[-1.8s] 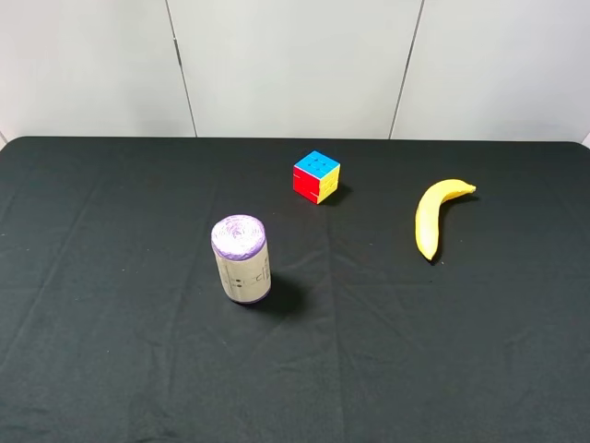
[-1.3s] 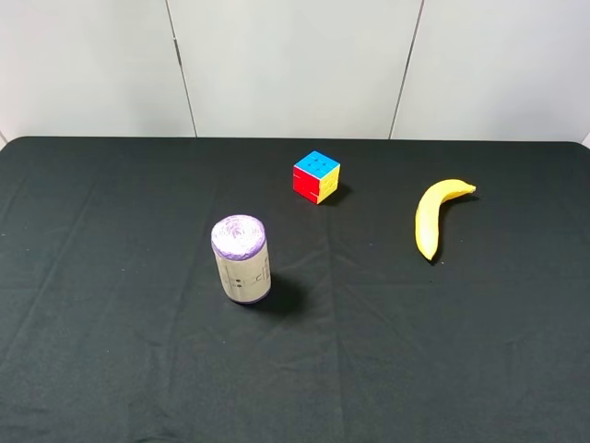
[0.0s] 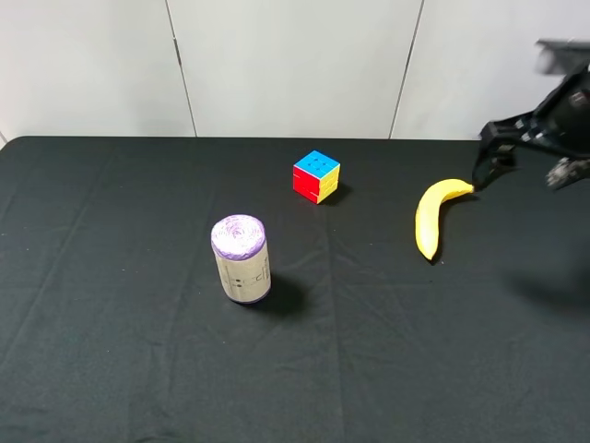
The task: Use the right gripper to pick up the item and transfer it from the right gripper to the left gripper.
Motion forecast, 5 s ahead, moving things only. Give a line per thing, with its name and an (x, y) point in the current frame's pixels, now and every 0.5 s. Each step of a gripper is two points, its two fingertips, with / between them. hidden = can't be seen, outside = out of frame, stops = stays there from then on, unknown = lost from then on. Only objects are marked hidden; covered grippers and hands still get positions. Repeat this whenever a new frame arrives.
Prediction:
yellow banana: (434, 209) (434, 209) (434, 209) (434, 209) (434, 210) (431, 213) (433, 200) (426, 175) (380, 174) (316, 197) (283, 226)
right gripper: (477, 189)/(550, 186) (441, 215)/(509, 211) (416, 234)/(478, 228) (409, 241)/(461, 235) (405, 247)/(447, 240) (416, 246)/(446, 238) (426, 230)/(451, 220) (423, 206)/(447, 194) (387, 207)/(407, 192) (338, 231)/(353, 212) (321, 266)/(331, 240)

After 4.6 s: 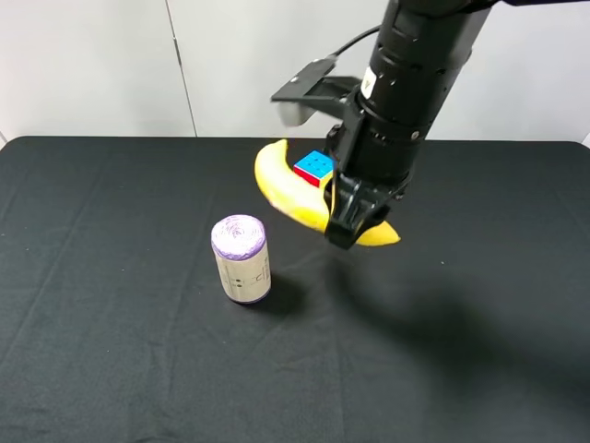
yellow banana: (311, 202) (279, 230) (272, 231) (264, 208) (268, 212) (259, 215) (252, 193) (249, 189) (239, 189) (224, 191) (221, 190)
left gripper: outside outside outside outside outside (63, 250)/(36, 135) (126, 184)/(70, 132) (155, 140)/(93, 151) (170, 104)/(108, 158) (182, 102)/(122, 163) (204, 124)/(152, 182)
right gripper: (334, 236)/(348, 217) (320, 270)/(329, 244) (323, 274)/(329, 246) (336, 258)/(341, 225) (340, 262)/(346, 229) (329, 268)/(336, 234) (320, 253)/(328, 221) (316, 250)/(325, 218) (305, 253)/(315, 220) (288, 259)/(300, 225) (283, 258)/(296, 223)

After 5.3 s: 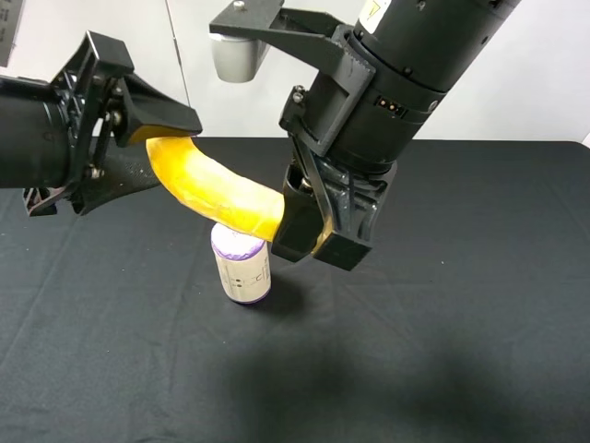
yellow banana: (221, 190) (224, 196) (227, 199) (229, 201) (230, 202) (231, 203) (231, 202) (231, 200) stops
left gripper: (199, 122)/(163, 174) (190, 128)/(164, 166) (187, 127)/(163, 159) (185, 123)/(161, 155) (185, 123)/(161, 155) (185, 123)/(161, 155) (185, 122)/(161, 154) (184, 119)/(161, 152) stops
right gripper: (283, 258)/(296, 223) (282, 257)/(295, 223) (287, 275)/(305, 217) (296, 307)/(325, 203) (380, 317)/(409, 207) (467, 325)/(496, 213) (532, 339)/(555, 223) (563, 362)/(574, 240) (586, 385)/(588, 256) outside outside

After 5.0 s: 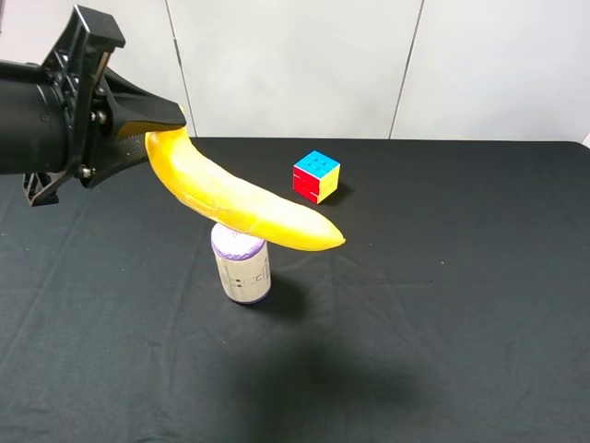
yellow banana: (230, 197) (230, 197) (230, 197) (227, 180) (207, 133) (148, 93) (78, 95) (93, 146) (96, 159) (95, 166) (89, 173)
left gripper: (183, 117)/(160, 150) (183, 117)/(160, 150) (183, 117)/(160, 150) (178, 102)/(155, 135) (156, 55)/(132, 89) (105, 11)/(78, 40) (57, 23)/(32, 37) (99, 95)/(84, 90) (108, 112)/(94, 104) (114, 118)/(96, 112) (121, 116)/(95, 120)

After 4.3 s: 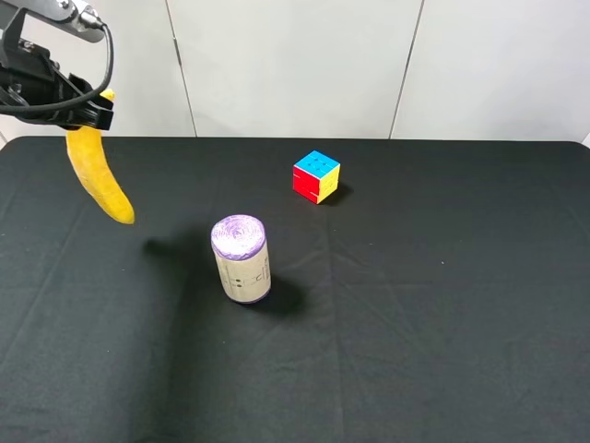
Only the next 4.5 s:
yellow banana: (97, 163) (92, 170) (86, 176) (81, 182) stops
left gripper: (111, 118)/(97, 109) (118, 117)/(95, 116) (125, 116)/(94, 124) (132, 114)/(92, 132) outside outside outside outside outside outside

